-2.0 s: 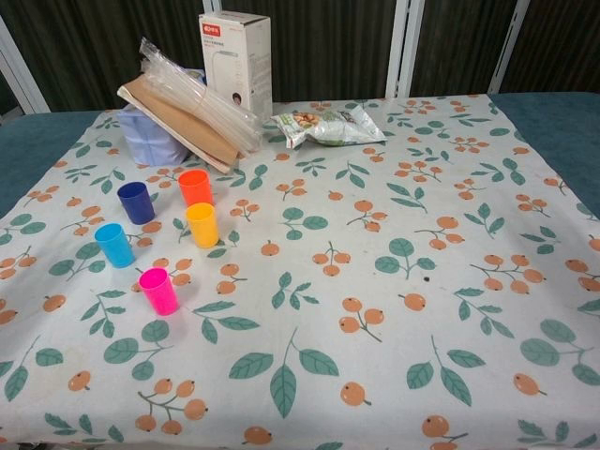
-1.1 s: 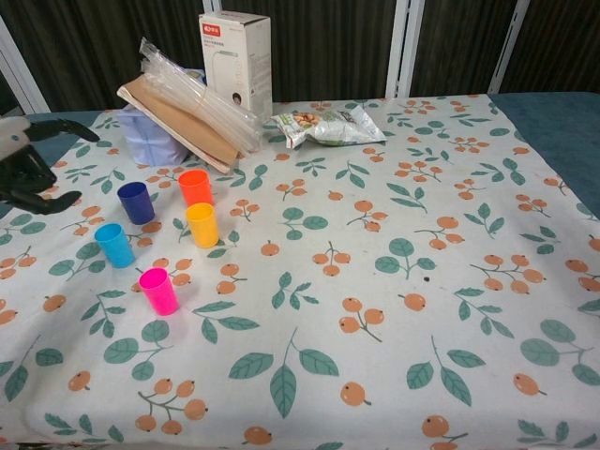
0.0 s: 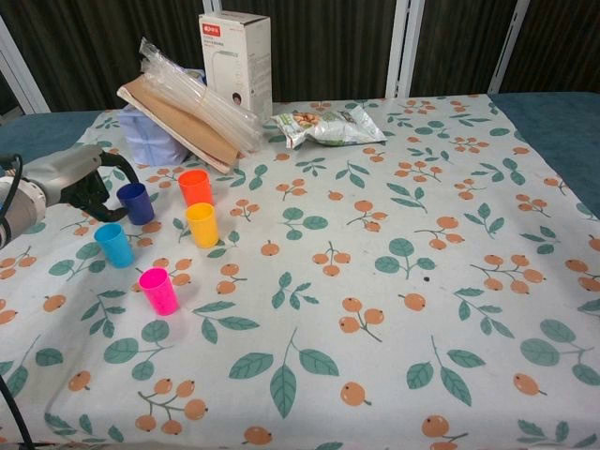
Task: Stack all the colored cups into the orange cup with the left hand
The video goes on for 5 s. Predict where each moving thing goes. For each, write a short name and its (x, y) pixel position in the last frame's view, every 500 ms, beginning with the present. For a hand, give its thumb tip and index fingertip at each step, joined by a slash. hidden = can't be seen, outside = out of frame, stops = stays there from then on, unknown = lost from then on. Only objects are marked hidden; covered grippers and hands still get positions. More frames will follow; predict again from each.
dark blue cup: (136, 203) (142, 198) (155, 143) (179, 163) (189, 179) (195, 189) (195, 189) (195, 189) (195, 189) hidden (196, 191)
yellow cup: (202, 225) (202, 225) (202, 225) (202, 225) (202, 225) (202, 225) (202, 225) (202, 224) (199, 212) (198, 177) (193, 164)
left robot hand: (127, 211)/(137, 185) (136, 205)/(142, 179) (150, 151)/(151, 124) (173, 172)/(176, 144) (182, 184)/(186, 143) (195, 201)/(205, 149) (205, 226)/(220, 190) (205, 232)/(216, 206) (205, 218)/(211, 198) (203, 183)/(209, 163) (199, 169)/(204, 151)

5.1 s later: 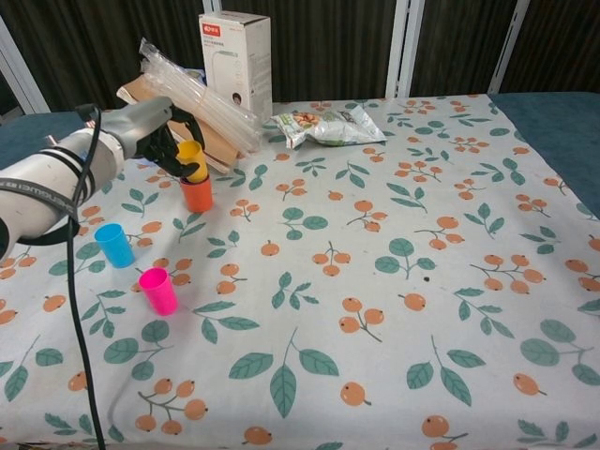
yellow cup: (192, 161) (195, 182) (195, 188) stops
light blue cup: (114, 246) (114, 246) (114, 246) (114, 246) (114, 246) (114, 246) (128, 214) (163, 149) (181, 154) (187, 173) (195, 188)
left robot hand: (198, 166)/(203, 148) (199, 179)/(208, 144) (183, 171)/(197, 102) (107, 224)/(135, 174) (96, 262)/(121, 224) (111, 259)/(128, 234) (127, 226)/(140, 202) (163, 161)/(171, 136) (182, 164)/(186, 138) (187, 180)/(191, 144) (169, 206)/(189, 135)

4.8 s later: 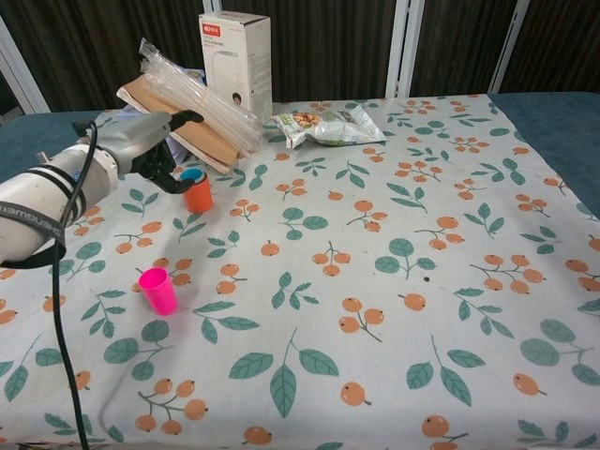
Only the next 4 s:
pink cup: (158, 292) (158, 292) (158, 292) (158, 292) (159, 291) (161, 292) (169, 189) (190, 157) (185, 158)
left robot hand: (193, 181)/(202, 119) (134, 243)/(169, 159) (139, 296)/(173, 224) (148, 305)/(175, 257) (152, 302)/(172, 272) (156, 303)/(172, 277) (165, 199)/(175, 172) (189, 164)/(193, 140) (185, 165)/(187, 141)

